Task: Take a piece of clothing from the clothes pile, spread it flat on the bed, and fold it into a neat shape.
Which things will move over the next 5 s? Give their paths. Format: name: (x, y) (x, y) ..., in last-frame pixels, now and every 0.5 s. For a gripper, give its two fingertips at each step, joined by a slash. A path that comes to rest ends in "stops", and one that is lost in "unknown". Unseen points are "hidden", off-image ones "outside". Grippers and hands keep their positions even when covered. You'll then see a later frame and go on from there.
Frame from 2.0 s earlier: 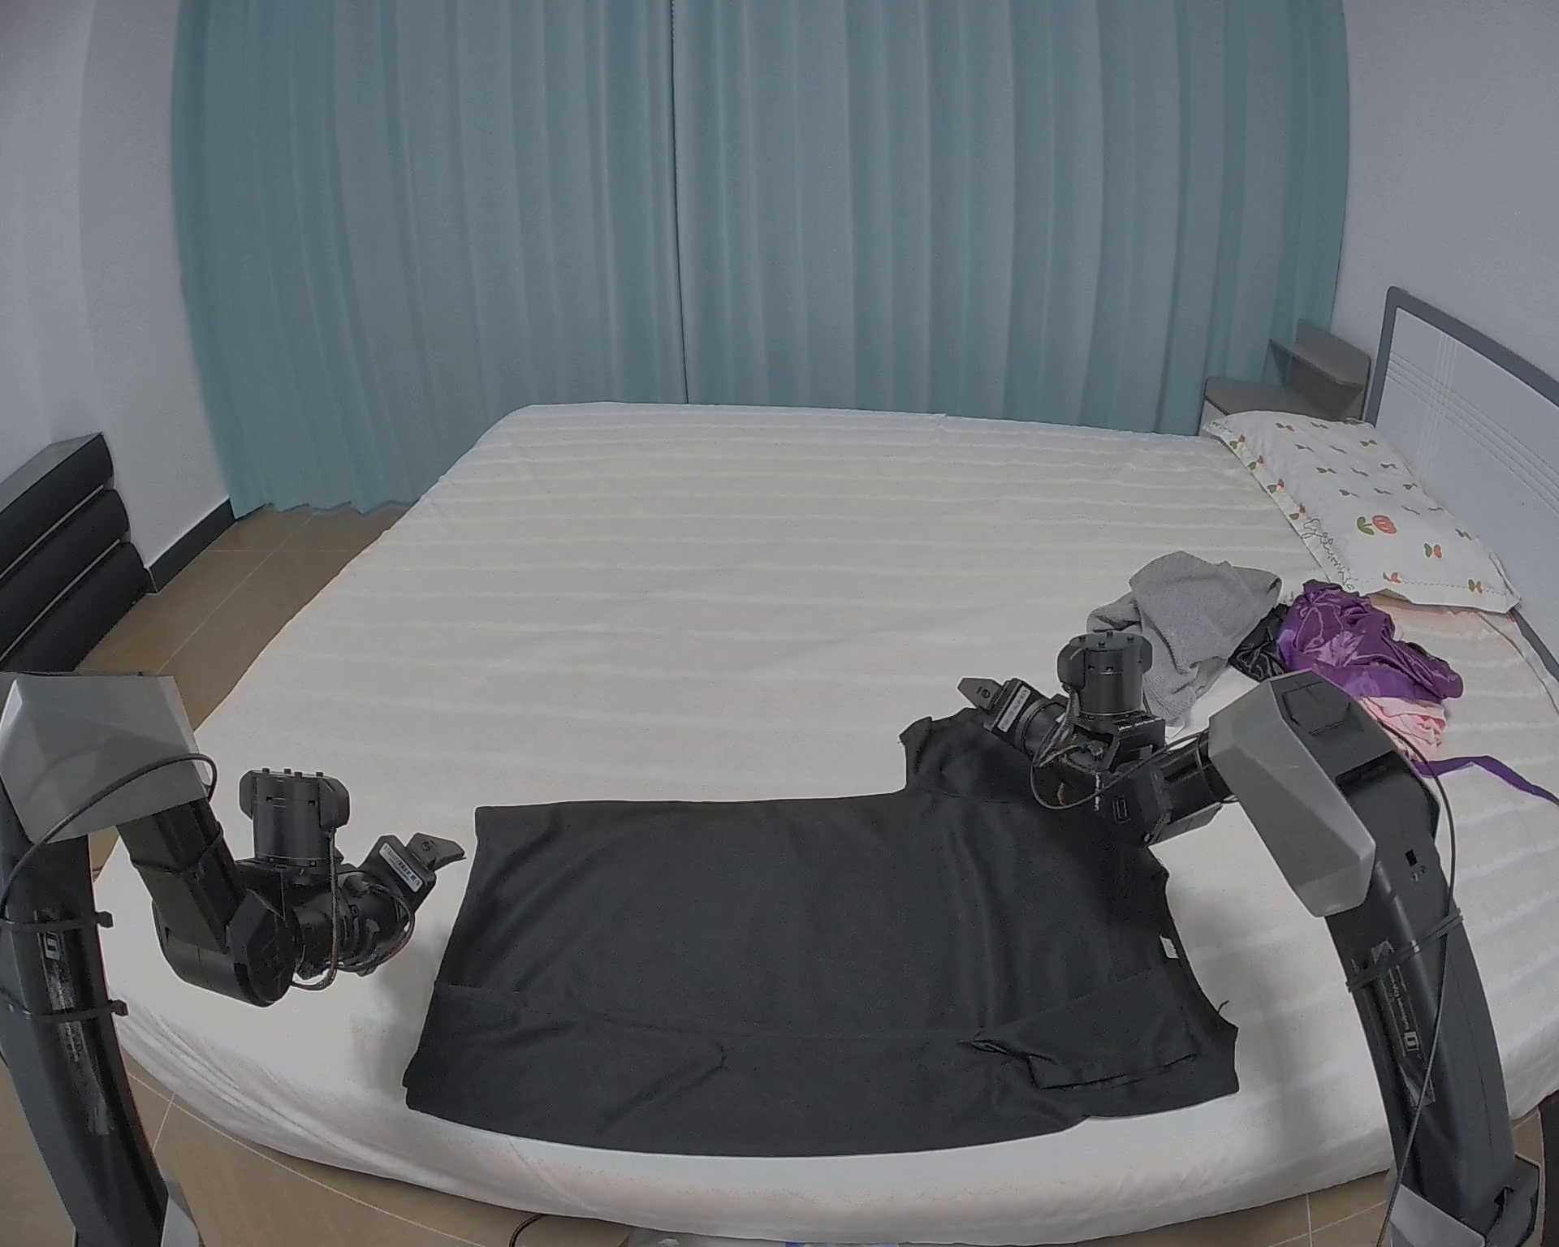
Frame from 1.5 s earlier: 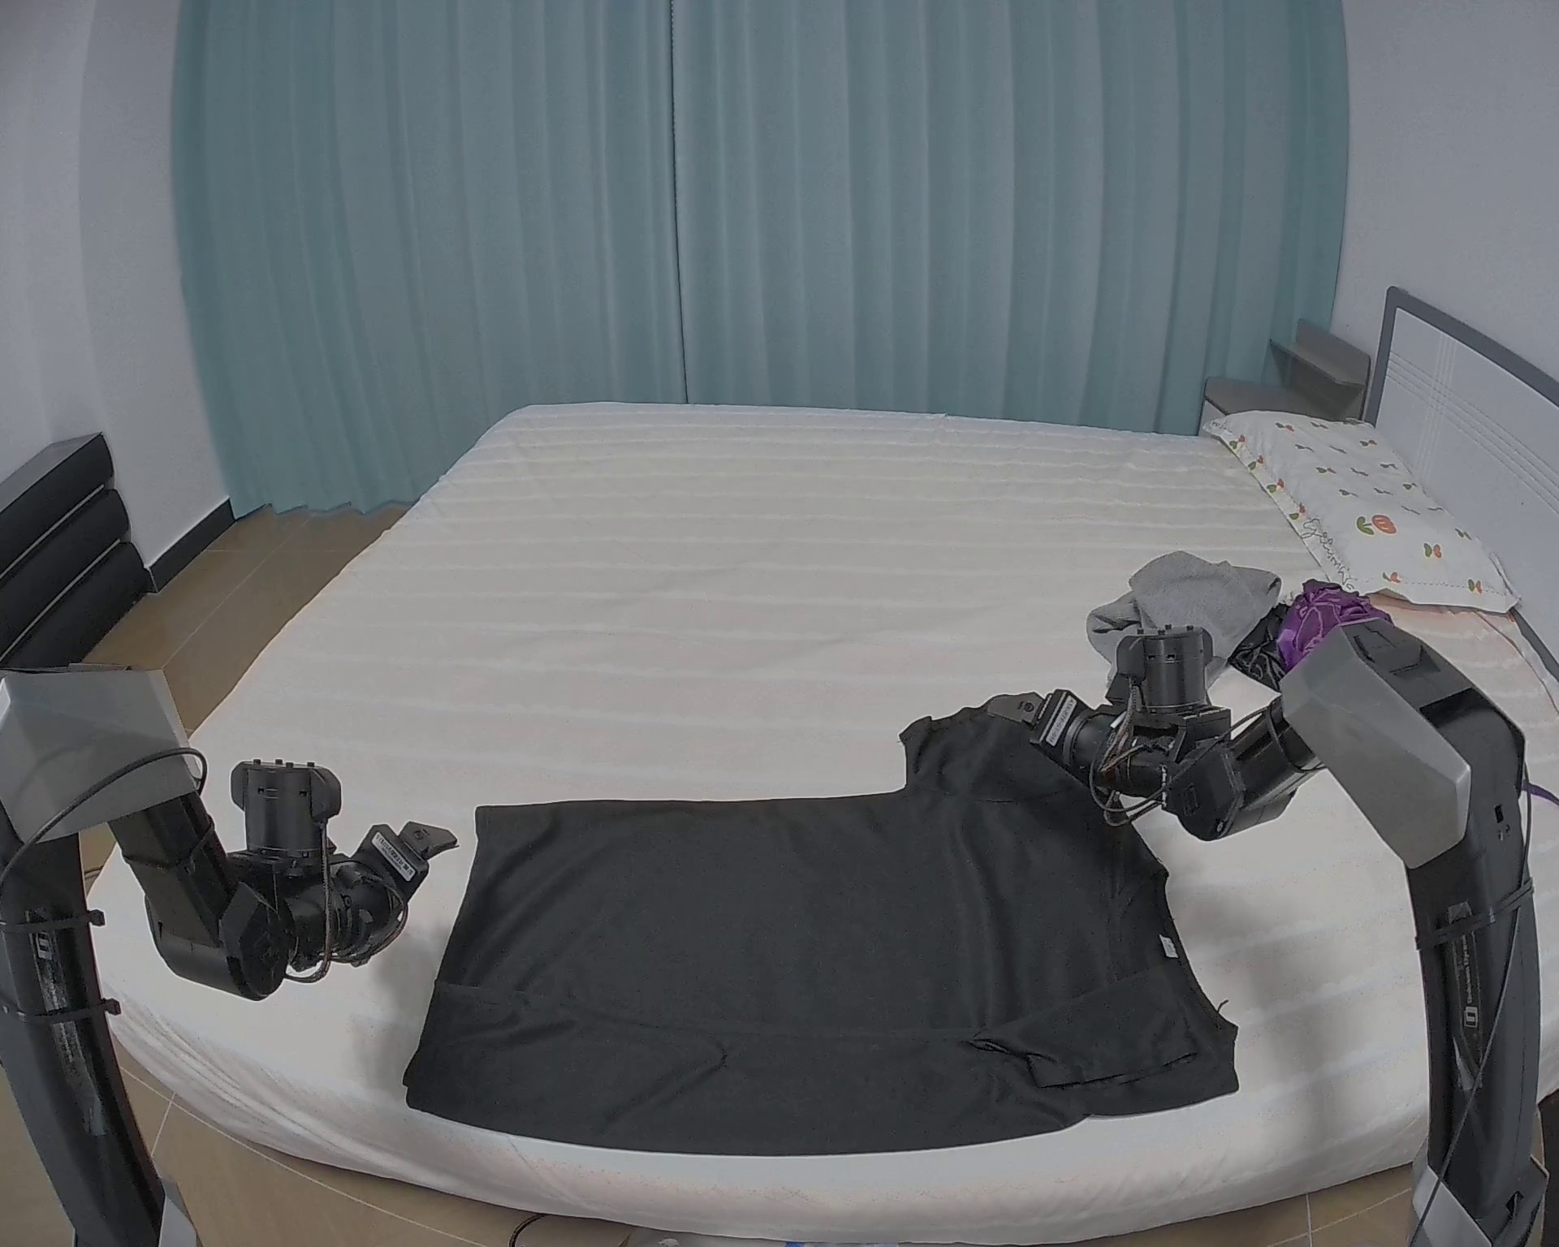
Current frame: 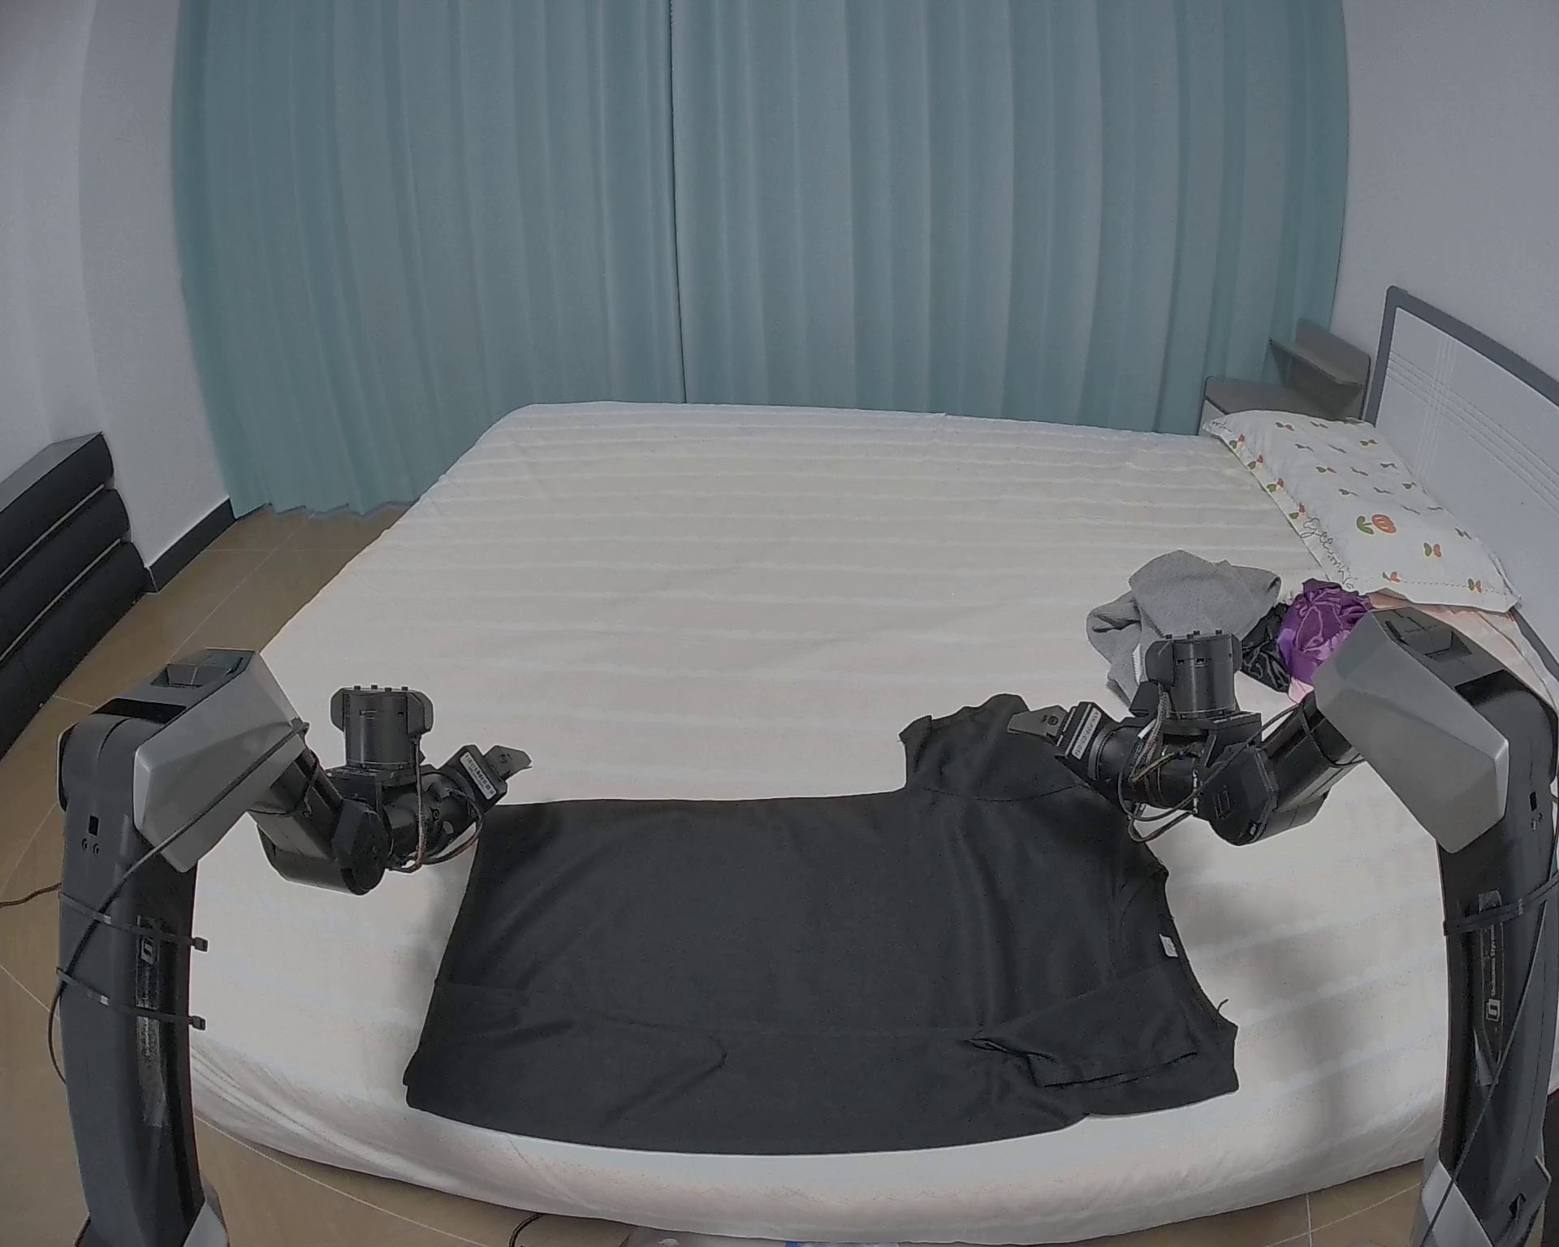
robot's left gripper: (459, 820)/(524, 763) (497, 804)/(504, 799) (490, 795)/(493, 792) (480, 792)/(483, 788) (479, 793)/(483, 789) (475, 788)/(478, 785) (457, 778)/(460, 774) (444, 768)/(447, 764) stops
robot's right gripper: (1015, 728)/(1080, 779) (1015, 730)/(1079, 781) (1036, 710)/(1099, 760) (1030, 727)/(1097, 763) (1033, 737)/(1096, 769) (1077, 756)/(1080, 758) (1093, 740)/(1097, 743) (1118, 719)/(1121, 722) (1131, 709)/(1134, 713) (1135, 724)/(1138, 727) (1141, 737)/(1144, 740)

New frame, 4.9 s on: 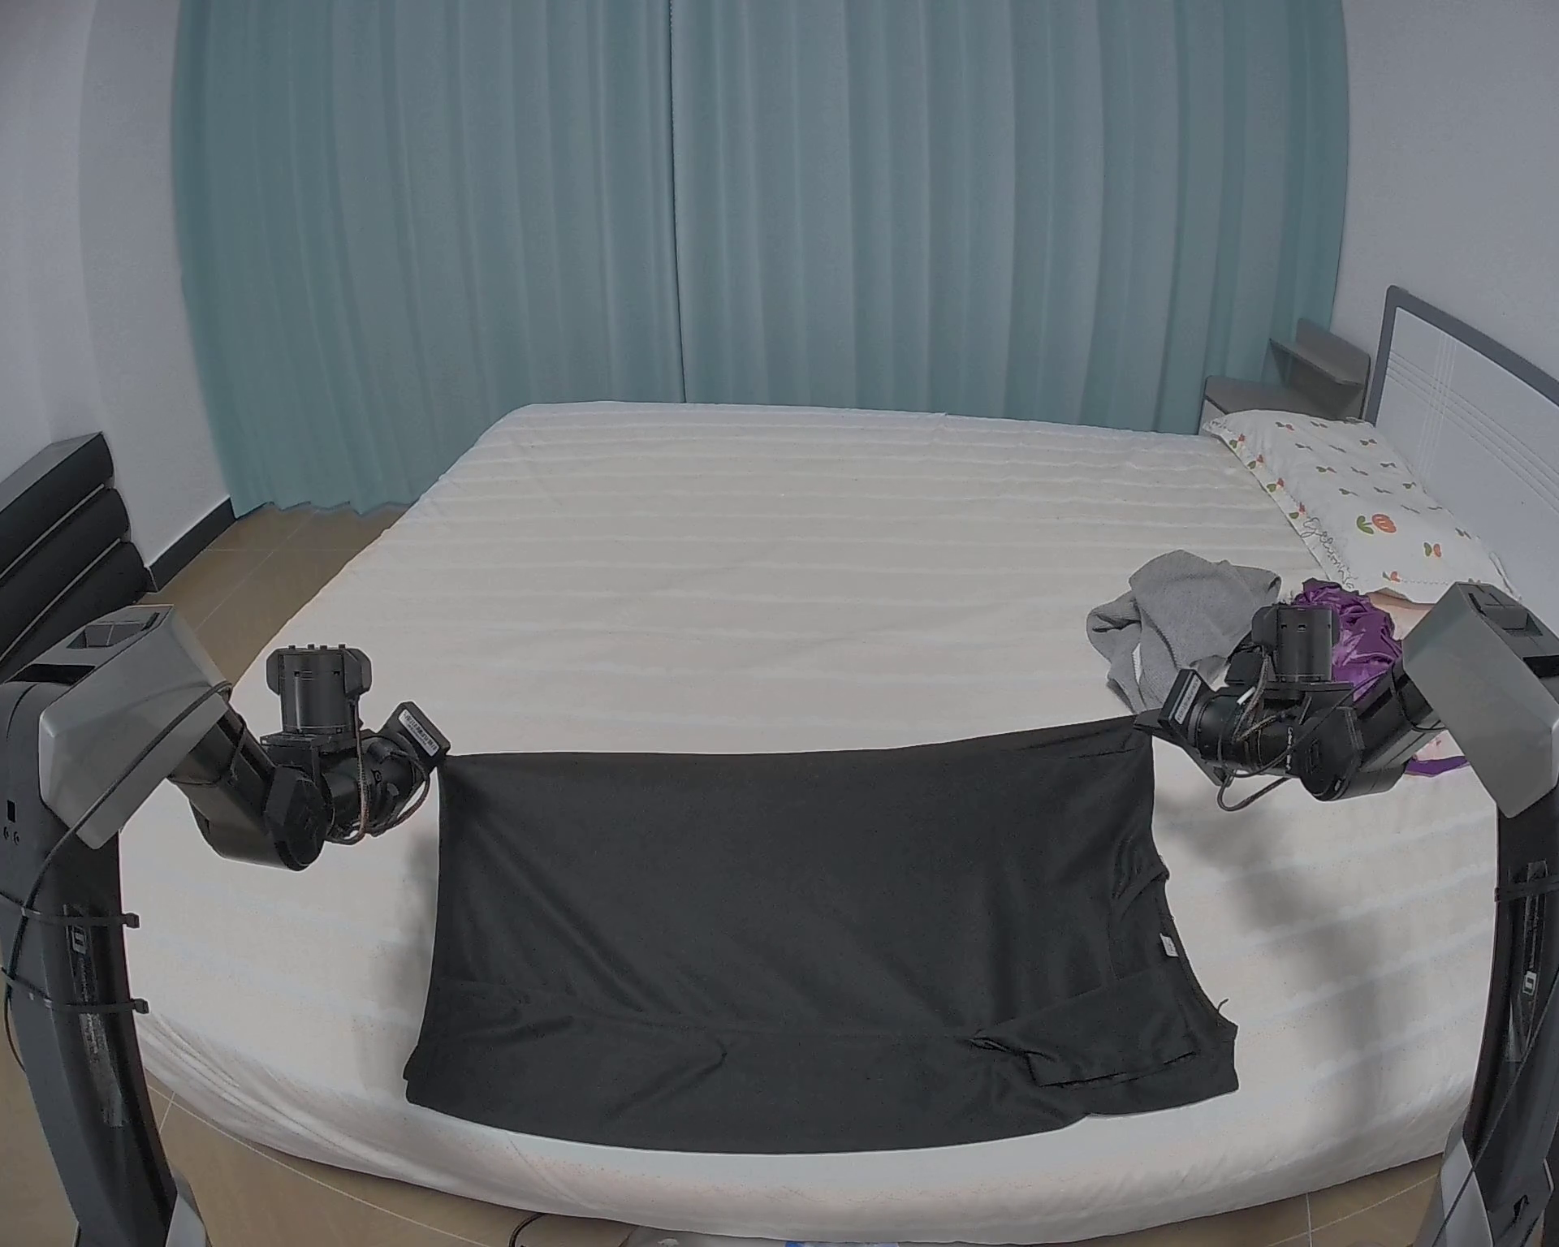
black shirt: (816, 933) (818, 967) (823, 989) (823, 1001) stops
robot's left gripper: (433, 758)/(436, 755) (435, 805)/(439, 801) (429, 851)/(433, 847) (420, 889)/(424, 886) (424, 941)/(428, 938) (399, 987)/(463, 940) (403, 891)/(473, 831) (433, 896)/(503, 842) (450, 882)/(454, 879) stops
robot's right gripper: (1143, 723)/(1146, 726) (1139, 781)/(1142, 785) (1152, 841)/(1155, 843) (1173, 885)/(1176, 887) (1177, 922)/(1181, 924) (1155, 915)/(1198, 934) (1147, 831)/(1201, 877) (1136, 846)/(1191, 893) (1132, 843)/(1189, 888) (1113, 847)/(1170, 889) (1147, 866)/(1152, 870)

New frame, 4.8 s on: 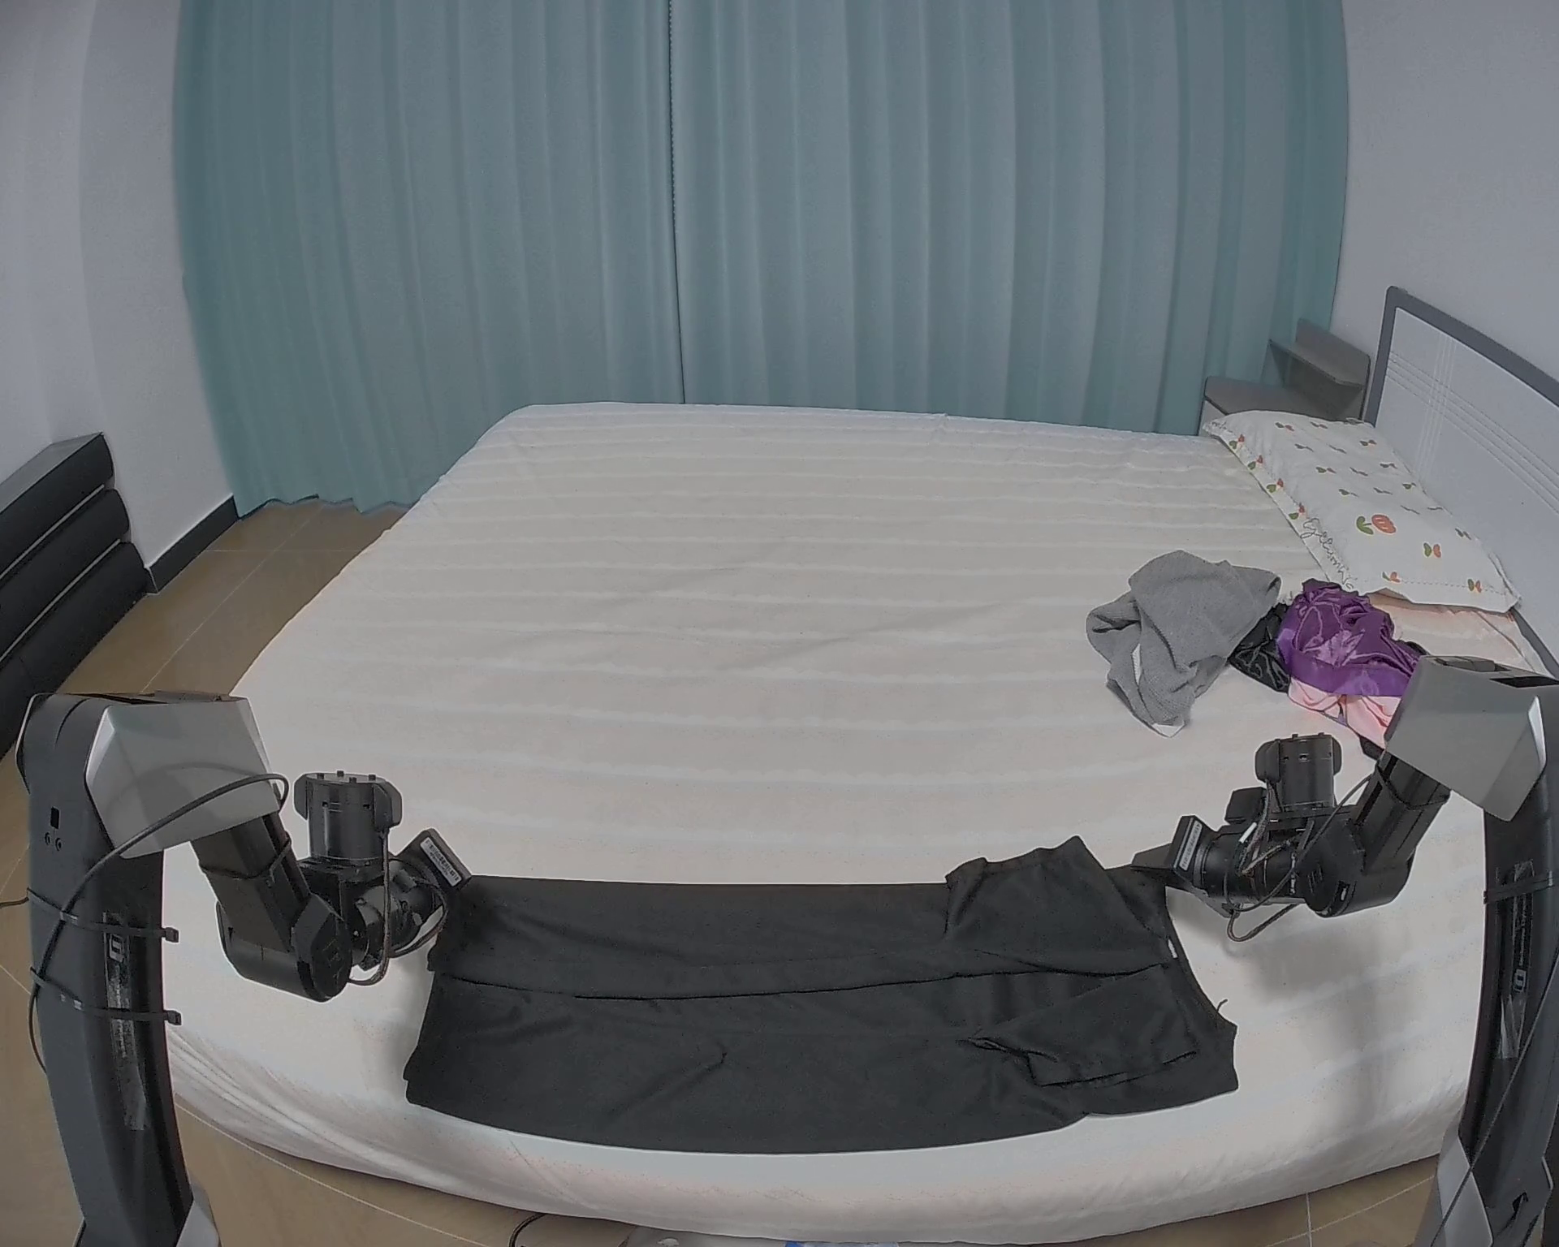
robot's left gripper: (441, 875)/(445, 872) (442, 873)/(446, 870) (444, 853)/(448, 850) (445, 860)/(449, 857) (401, 898)/(463, 832) (401, 914)/(461, 845) (403, 915)/(463, 845) (401, 912)/(461, 842) (399, 915)/(460, 845) (408, 960)/(475, 893) (425, 961)/(498, 902)
robot's right gripper: (1135, 864)/(1153, 877) (1152, 861)/(1157, 865) (1159, 851)/(1163, 855) (1163, 852)/(1170, 858) (1140, 839)/(1191, 889) (1108, 868)/(1164, 904) (1080, 887)/(1141, 907) (1117, 919)/(1120, 920) (1143, 927)/(1146, 928) (1119, 919)/(1179, 939) (1144, 901)/(1210, 934)

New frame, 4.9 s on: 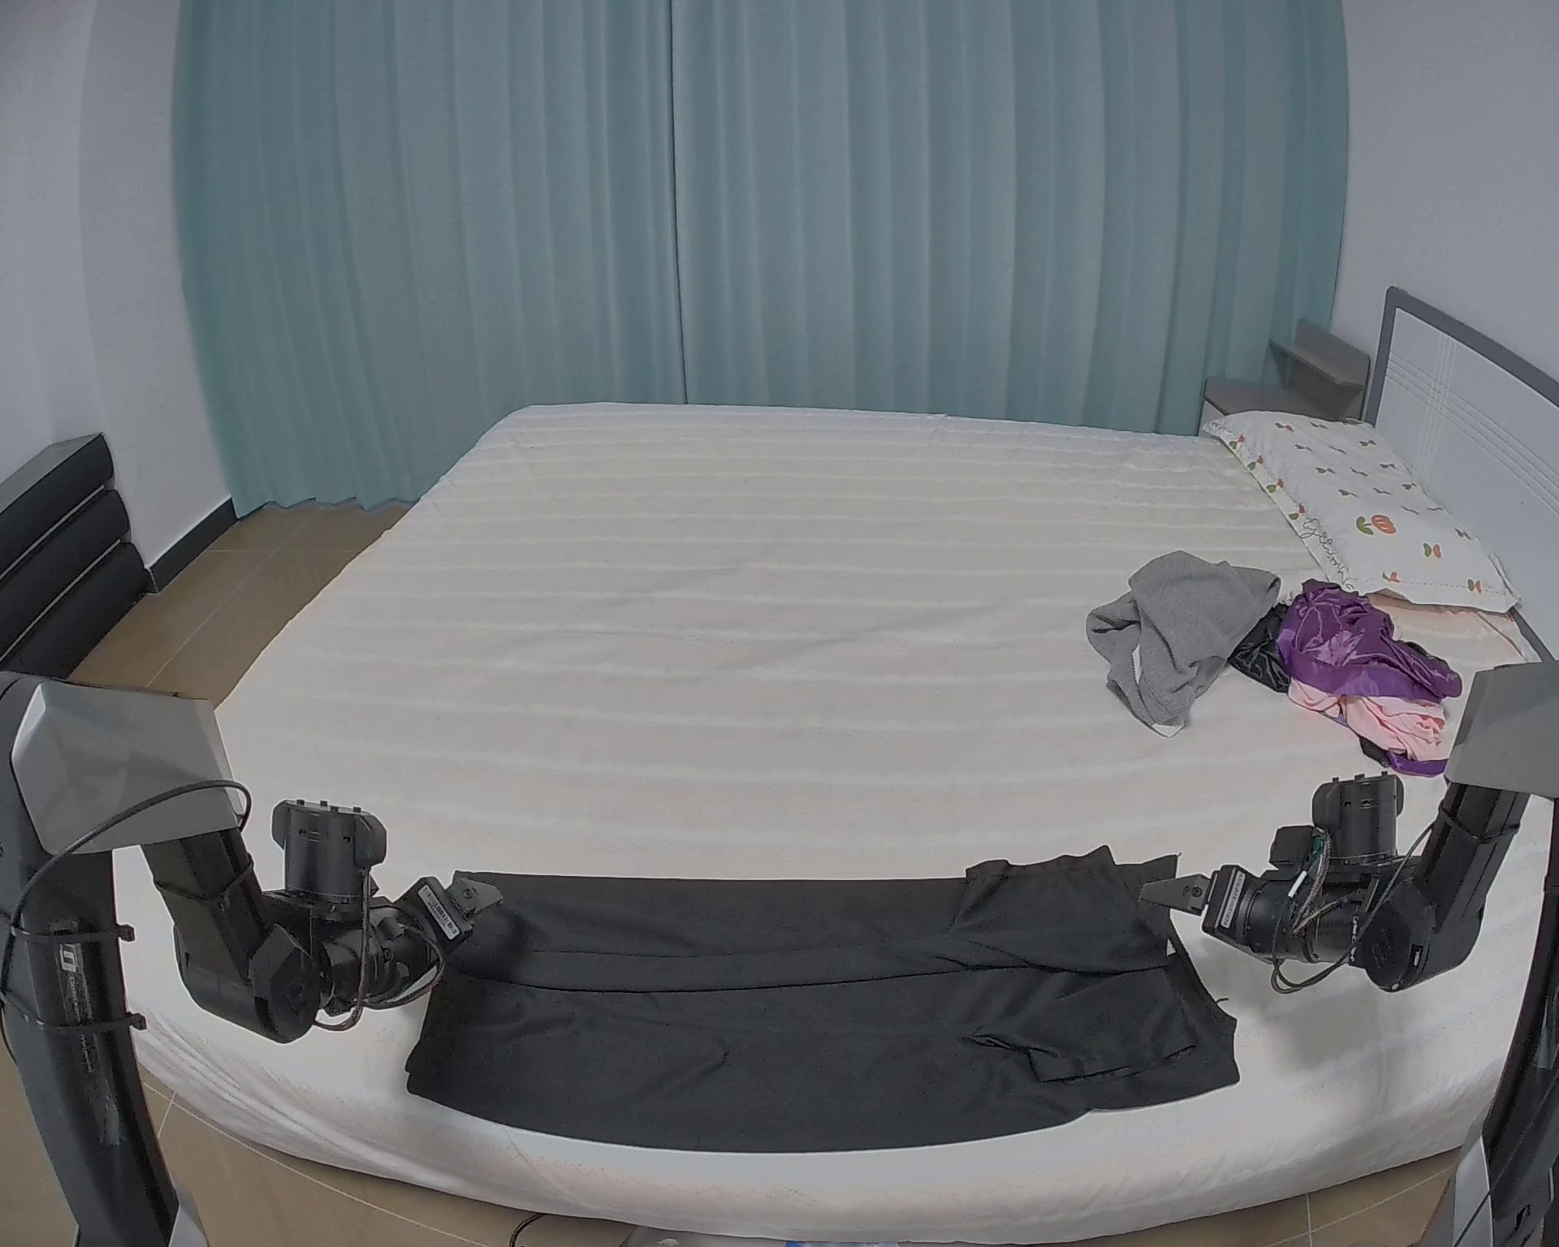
robot's left gripper: (422, 959)/(493, 898) (448, 933)/(452, 930) (442, 930)/(445, 926) (427, 918)/(431, 915) (424, 922)/(428, 919) (429, 959)/(436, 955) (405, 944)/(476, 881) (430, 898)/(482, 851) (440, 873)/(443, 869) stops
robot's right gripper: (1144, 895)/(1208, 929) (1119, 923)/(1191, 951) (1138, 944)/(1145, 946) (1157, 931)/(1162, 933) (1158, 936)/(1163, 938) (1153, 960)/(1161, 962) (1143, 883)/(1214, 915) (1146, 838)/(1206, 886) (1131, 830)/(1189, 877) (1152, 844)/(1158, 849) (1167, 833)/(1170, 836)

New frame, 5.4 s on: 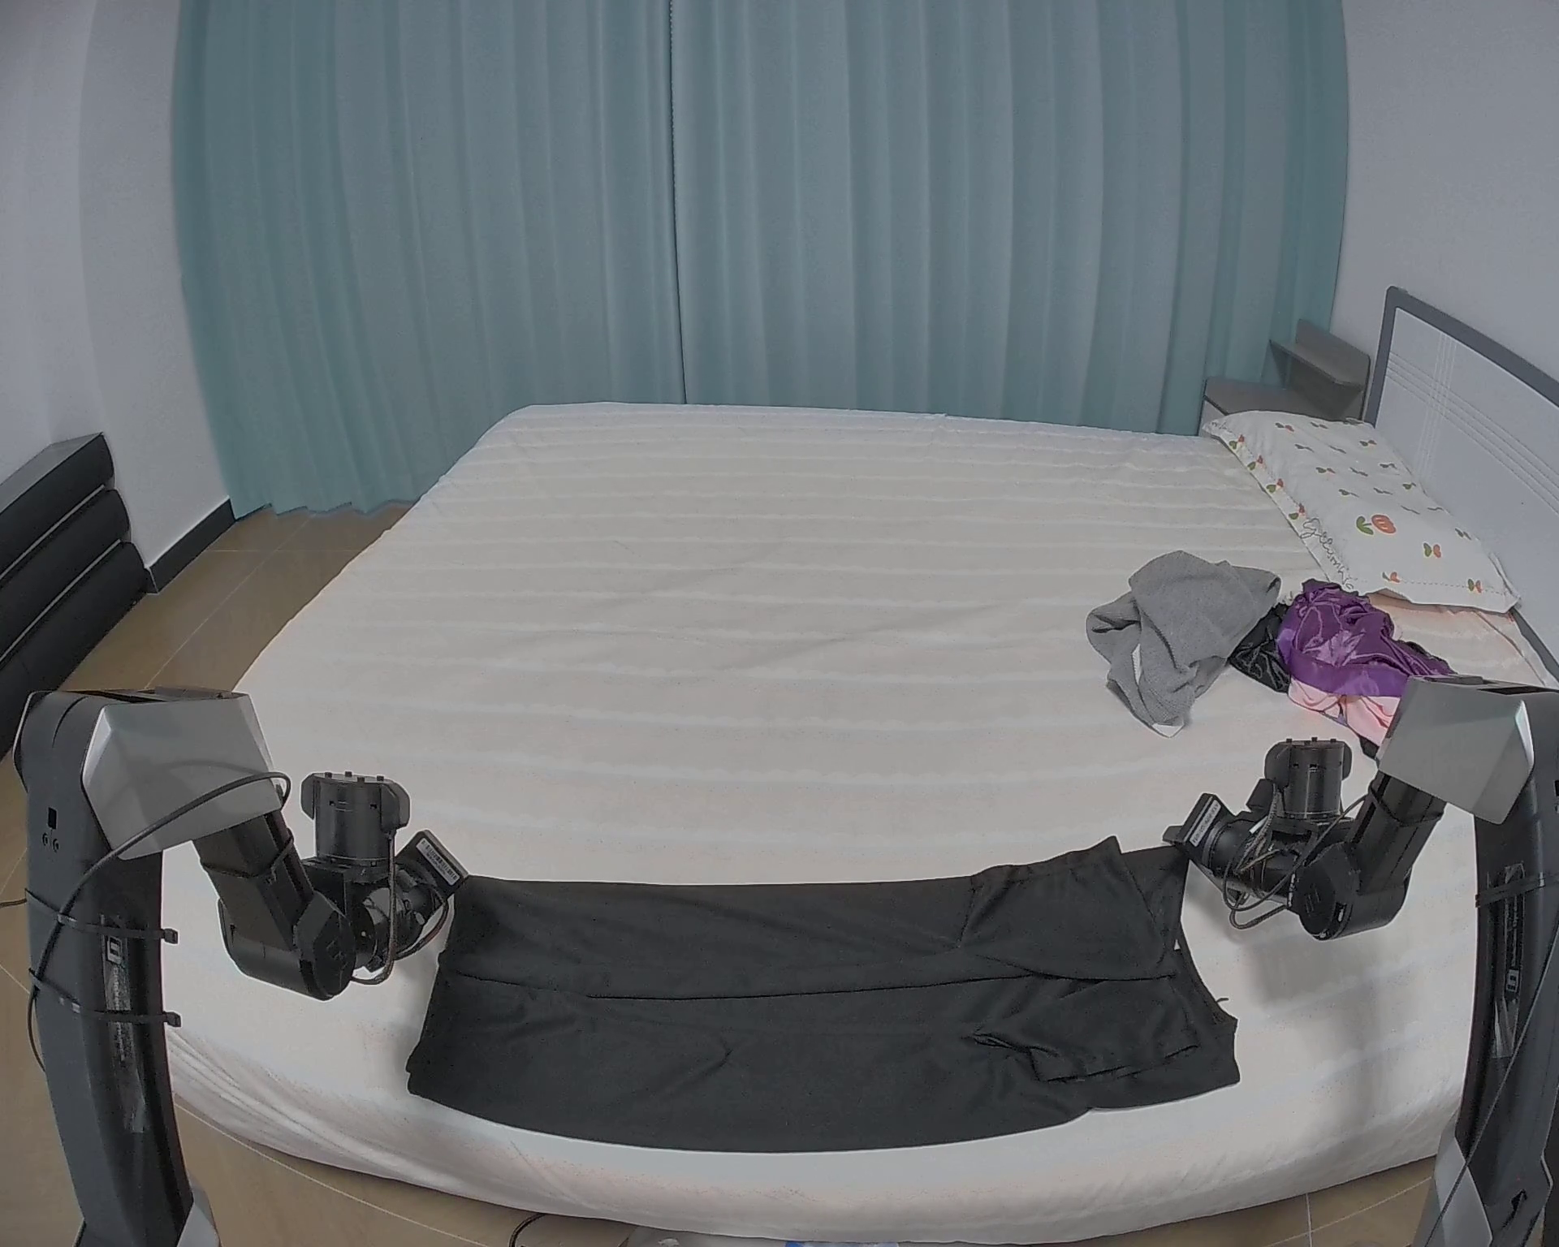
black shirt: (826, 1003) (823, 1006) (823, 999) (821, 985) (818, 965) (816, 950) stops
robot's left gripper: (435, 881)/(438, 878) (405, 916)/(468, 848) (389, 960)/(450, 885) (395, 1011)/(455, 936) (399, 1012)/(459, 939) stops
robot's right gripper: (1171, 836)/(1175, 839) (1150, 814)/(1198, 866) (1163, 851)/(1215, 910) (1138, 925)/(1196, 978) (1091, 957)/(1151, 1015) (1064, 946)/(1125, 1004) (1069, 954)/(1136, 1008) (1074, 967)/(1142, 1020) (1076, 959)/(1143, 1011) (1112, 990)/(1117, 993) (1119, 993)/(1123, 996)

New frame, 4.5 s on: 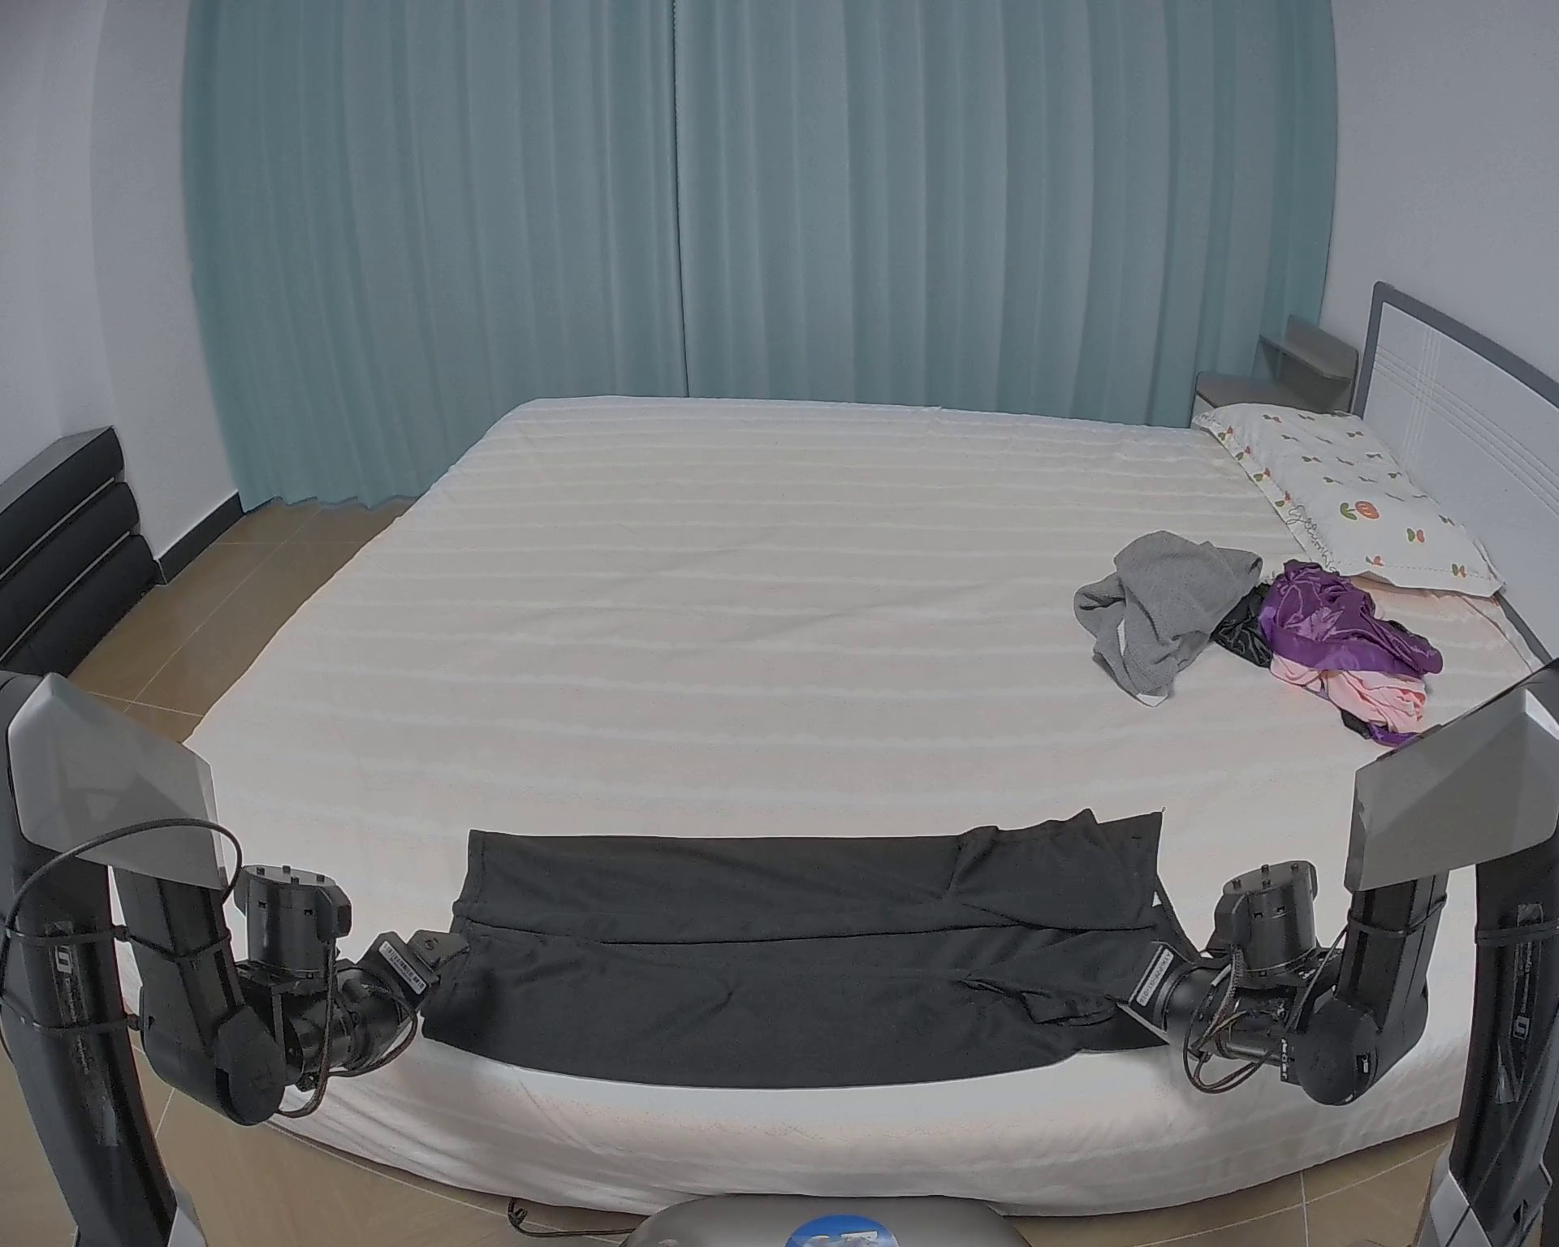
black shirt: (816, 950) (816, 950) (816, 950) (816, 950) (816, 950) (817, 960) (821, 984) (823, 1003) stops
robot's left gripper: (400, 1019)/(461, 947) (401, 1020)/(463, 948) (401, 1020)/(463, 948) (402, 1019)/(463, 947) (402, 1017)/(462, 944) (399, 1004)/(458, 929) (401, 991)/(457, 913) (401, 963)/(461, 892) (419, 934)/(495, 885) (439, 966)/(521, 926) (480, 960)/(487, 957)
robot's right gripper: (1112, 990)/(1117, 993) (1119, 993)/(1123, 996) (1099, 998)/(1148, 1029) (1122, 912)/(1185, 968) (1054, 972)/(1124, 1017) (1090, 918)/(1147, 979) (1145, 870)/(1189, 939) (1159, 865)/(1201, 935) (1163, 872)/(1204, 941) (1159, 884)/(1200, 952) (1158, 885)/(1200, 953)

